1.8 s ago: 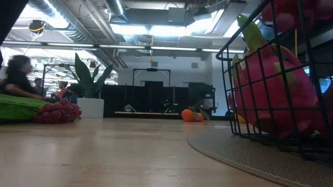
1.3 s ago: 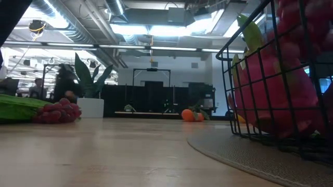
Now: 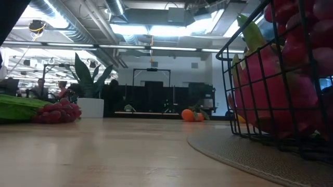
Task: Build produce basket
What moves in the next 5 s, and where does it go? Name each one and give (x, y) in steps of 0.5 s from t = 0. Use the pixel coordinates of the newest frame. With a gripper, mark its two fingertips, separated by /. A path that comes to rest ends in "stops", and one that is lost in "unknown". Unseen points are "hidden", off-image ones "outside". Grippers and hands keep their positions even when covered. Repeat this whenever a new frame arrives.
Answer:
large red grape bunch: (306, 35) (298, 42) (290, 48) (287, 51) stops
robot's left gripper: outside outside outside outside outside (164, 5)/(169, 2) (155, 25)/(158, 24) (147, 46)/(151, 44) (103, 64)/(107, 64) (67, 85)/(70, 87) (62, 96)/(66, 99)
robot's right gripper: outside outside outside outside outside outside (261, 19)/(261, 19) (234, 42)/(234, 42) (231, 51)/(231, 51) (228, 50)/(228, 50) (227, 50)/(227, 50)

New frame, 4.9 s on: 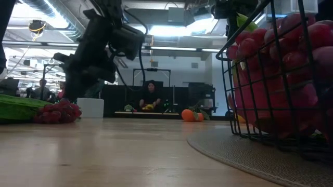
red grape bunch: (58, 112) (58, 112) (57, 112) (55, 113) (75, 105) (130, 69) (193, 12) hidden hidden hidden (290, 4)
robot's left gripper: (63, 96)/(66, 98) (62, 97)/(65, 99) (61, 97)/(64, 99) (55, 103)/(58, 105) (73, 99)/(73, 100) (130, 55)/(130, 55) outside outside outside outside outside
robot's right gripper: (227, 50)/(227, 50) (227, 50)/(227, 50) (227, 50)/(227, 50) (227, 50)/(227, 50) (230, 50)/(230, 50) (247, 31)/(247, 31) (254, 20)/(254, 20) (257, 14)/(257, 14) outside outside outside

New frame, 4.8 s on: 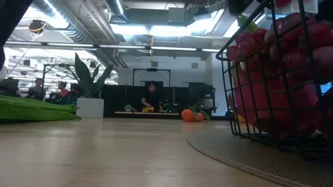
red grape bunch: (285, 1) (298, 8) (305, 13) (309, 15) stops
robot's left gripper: outside outside outside outside (196, 8)/(200, 1) (153, 25)/(156, 23) (133, 38)/(135, 38) (129, 46)/(131, 46) (127, 49)/(129, 49) (137, 53)/(139, 52) (147, 56)/(147, 55)
robot's right gripper: outside outside outside outside (278, 1)/(278, 1) (258, 18)/(258, 18) (222, 44)/(222, 44) (204, 74)/(205, 76) (214, 96)/(215, 97) (243, 94)/(239, 95) (245, 94)/(240, 95)

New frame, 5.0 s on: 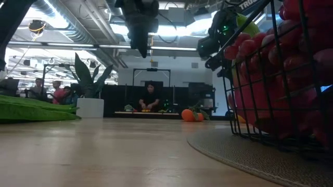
robot's right gripper: (245, 94)/(240, 95) (246, 94)/(241, 95) (245, 94)/(241, 95) (245, 93)/(241, 95) (243, 94)/(239, 96) (245, 92)/(240, 97) (248, 95)/(242, 96) (248, 95)/(240, 96) (247, 94)/(234, 98) (252, 102)/(239, 105) (252, 113)/(238, 113)

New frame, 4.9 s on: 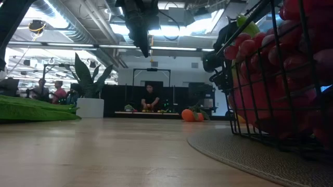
robot's left gripper: (148, 56)/(148, 55) (148, 56)/(148, 55) (148, 56)/(148, 55) (148, 56)/(148, 55) (151, 56)/(151, 55) (162, 51)/(162, 51) stops
robot's right gripper: (251, 110)/(237, 111) (255, 119)/(241, 119) (256, 124)/(243, 122) (254, 124)/(241, 122) (247, 125)/(235, 121) (247, 125)/(235, 121) (252, 124)/(238, 120) (264, 121)/(249, 119) (264, 122)/(249, 120) (265, 121)/(250, 119) (265, 115)/(250, 114)

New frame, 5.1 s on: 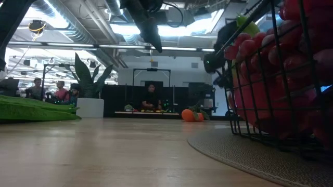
robot's right gripper: (259, 110)/(247, 110) (236, 86)/(243, 89) (244, 86)/(263, 83) (243, 86)/(264, 83) (247, 107)/(270, 105) (246, 119)/(269, 117) (251, 124)/(274, 122) (247, 124)/(270, 123) (247, 124)/(265, 123) (244, 121)/(257, 121) (233, 97)/(244, 96)

